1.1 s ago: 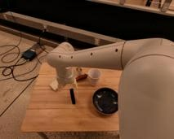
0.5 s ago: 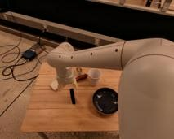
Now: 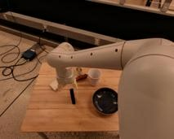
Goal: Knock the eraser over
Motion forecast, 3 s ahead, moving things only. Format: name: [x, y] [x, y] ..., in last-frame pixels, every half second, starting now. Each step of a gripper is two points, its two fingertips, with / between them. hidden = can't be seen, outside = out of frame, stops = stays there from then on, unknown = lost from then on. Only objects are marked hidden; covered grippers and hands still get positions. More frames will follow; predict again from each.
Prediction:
black rectangular eraser: [73, 96] [73, 96] [73, 96] [73, 96] [72, 96] [70, 97] [62, 102]
robot's right gripper: [60, 91]/[77, 89] [60, 91]/[77, 89] [60, 91]/[77, 89] [63, 91]/[79, 88] [63, 94]/[78, 91] [56, 96]/[72, 92] [54, 95]/[69, 91]

